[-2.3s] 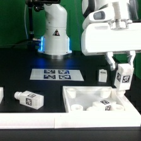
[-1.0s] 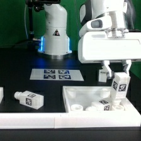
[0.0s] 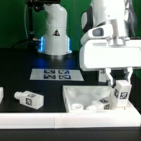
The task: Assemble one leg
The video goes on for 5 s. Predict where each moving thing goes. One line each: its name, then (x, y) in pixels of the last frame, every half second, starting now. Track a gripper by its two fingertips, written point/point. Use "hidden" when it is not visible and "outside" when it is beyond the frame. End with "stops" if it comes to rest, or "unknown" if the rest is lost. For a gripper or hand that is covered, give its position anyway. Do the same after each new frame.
gripper: (115, 86)/(124, 85) (114, 86)/(124, 86) (108, 86)/(130, 84) (111, 87)/(134, 85) (111, 88)/(132, 86) (116, 87)/(127, 87) (118, 86)/(127, 89) (117, 85)/(129, 90) (110, 87)/(136, 90) (107, 91)/(130, 89) (110, 92)/(126, 89)

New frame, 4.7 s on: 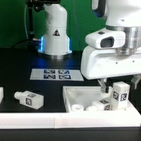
gripper: (107, 92)/(129, 89) (112, 91)/(123, 89) (115, 90)/(127, 91) (115, 89)/(125, 91) (118, 89)/(123, 93) (114, 89)/(131, 94) (111, 90)/(136, 92) (114, 91)/(132, 91) (116, 90)/(127, 92) (120, 90)/(127, 94) (116, 90)/(129, 94)

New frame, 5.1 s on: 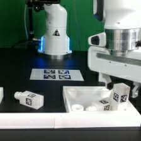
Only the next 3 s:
gripper: (110, 89)/(131, 95) (104, 90)/(129, 92) (110, 92)/(133, 91) (116, 92)/(127, 92) (119, 91)/(128, 94) (123, 91)/(128, 96) (124, 92)/(125, 96)

